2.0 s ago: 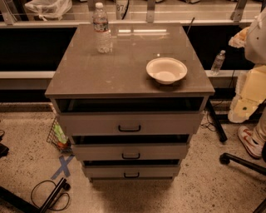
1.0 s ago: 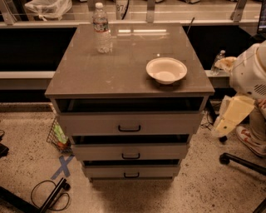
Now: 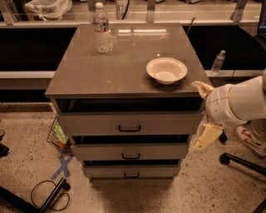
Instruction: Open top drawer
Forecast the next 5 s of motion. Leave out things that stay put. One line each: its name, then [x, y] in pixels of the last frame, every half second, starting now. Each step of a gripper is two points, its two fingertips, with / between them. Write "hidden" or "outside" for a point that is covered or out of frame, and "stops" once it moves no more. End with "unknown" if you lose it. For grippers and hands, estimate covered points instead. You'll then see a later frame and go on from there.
robot gripper with yellow fingers: [193, 84]/[196, 149] [174, 99]/[178, 157] [168, 105]/[175, 158] [168, 108]/[174, 155] [165, 110]/[168, 144] [164, 110]/[164, 134] [164, 111]/[163, 131] stops

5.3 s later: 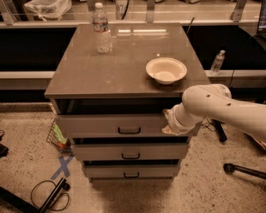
grey drawer with black handle: [130, 119] [130, 119] [130, 119] [130, 119] [130, 119] [130, 119] [130, 122] [130, 125] [130, 128] stops
robot gripper with yellow fingers: [164, 111]/[163, 131] [164, 111]/[163, 131] [164, 111]/[163, 133] [163, 111]/[164, 140] [163, 108]/[170, 156] [161, 110]/[167, 149] [162, 116]/[167, 145] [164, 123]/[167, 143] [166, 131]/[168, 140] [167, 133]/[169, 143] [167, 134]/[169, 144]

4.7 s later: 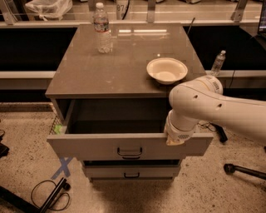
robot gripper with yellow fingers: [167, 133]/[169, 144] [167, 134]/[169, 144] [167, 134]/[169, 144] [167, 134]/[169, 144] [167, 134]/[169, 144] [167, 132]/[171, 148] [167, 127]/[176, 160] [167, 123]/[179, 169] [171, 146]/[178, 175] [174, 169]/[177, 180] [173, 171]/[174, 176]

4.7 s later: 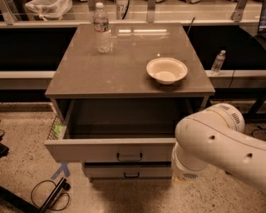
robot gripper with yellow fingers: [175, 176]/[177, 182] [172, 168]/[173, 174] [169, 160]/[170, 165] [166, 152]/[168, 159] [166, 144]/[169, 157] [166, 136]/[170, 154] [164, 122]/[172, 162] [163, 115]/[173, 170] [161, 126]/[170, 169] [161, 142]/[165, 160] [162, 147]/[164, 158]

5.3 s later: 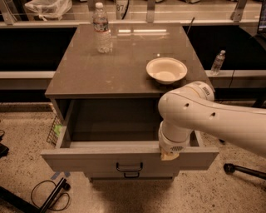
grey drawer with black handle: [130, 136] [130, 139] [130, 141] stops
robot gripper with yellow fingers: [162, 149]/[164, 159] [163, 153]/[165, 163] [164, 158]/[167, 169] [165, 160]/[167, 172] [165, 160]/[167, 172] [165, 148]/[172, 184] [164, 136]/[176, 195] [165, 130]/[174, 168] [167, 125]/[172, 142] [169, 122]/[171, 126] [172, 124]/[174, 128]

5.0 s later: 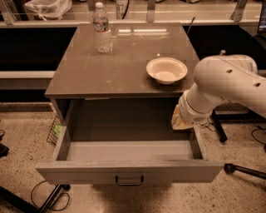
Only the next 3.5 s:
grey drawer with black handle: [130, 143] [130, 143] [130, 143] [130, 146] [130, 153] [130, 155] [130, 161] [130, 161]
robot gripper with yellow fingers: [172, 124]/[174, 128] [168, 129]/[170, 134] [165, 138]/[168, 143] [168, 156]/[169, 160] [169, 160]/[170, 165] [167, 173]/[169, 177] [167, 178]/[169, 182] [169, 167]/[171, 190]

